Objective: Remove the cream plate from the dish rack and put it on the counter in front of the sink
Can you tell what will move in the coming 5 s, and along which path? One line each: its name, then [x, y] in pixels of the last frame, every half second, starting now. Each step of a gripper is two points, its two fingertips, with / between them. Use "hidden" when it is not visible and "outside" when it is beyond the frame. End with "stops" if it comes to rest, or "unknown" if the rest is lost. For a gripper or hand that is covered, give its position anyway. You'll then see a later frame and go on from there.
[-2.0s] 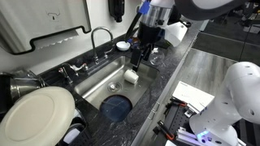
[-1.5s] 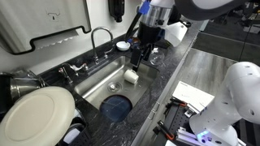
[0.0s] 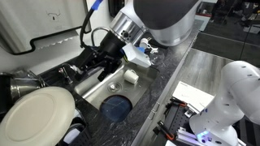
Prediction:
gripper: [100, 78]/[80, 78] [91, 86]/[71, 84] [88, 89]/[68, 86] [83, 89]/[62, 86] [83, 89]/[62, 86] [85, 89]/[64, 86] [78, 92]/[56, 89] [72, 94]/[49, 90] [72, 94]/[49, 90] [73, 93]/[50, 89] [76, 93]/[54, 90]

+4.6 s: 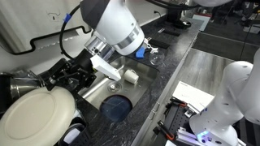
cream plate: [35, 120] [35, 120] [35, 119] [35, 120] [35, 118] [36, 114] [22, 100] [20, 90] [54, 73] [90, 61] [109, 63]
gripper: [74, 93]/[51, 89] [76, 94]/[54, 91] [72, 96]/[49, 91] [69, 99]/[46, 95] [60, 102]/[49, 100] [41, 96]/[35, 94] [29, 83]/[24, 80] [25, 70]/[20, 66] [63, 58]/[60, 55] [97, 46]/[95, 43] [110, 51]/[108, 49]

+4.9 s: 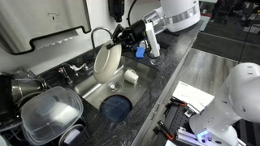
cream plate: [108, 62] [116, 68] [126, 68] [136, 67] [145, 67] [151, 72] [155, 78] [155, 81] [154, 84] stops
gripper: [110, 51]/[108, 48] [114, 58]/[112, 57] [130, 61]/[127, 60] [136, 62]/[134, 63] [139, 64]/[137, 65] [146, 71]/[143, 73] [146, 77]/[144, 78] [141, 83]/[139, 84] [141, 84]/[137, 87] [143, 86]/[133, 92] [138, 87]/[125, 93]

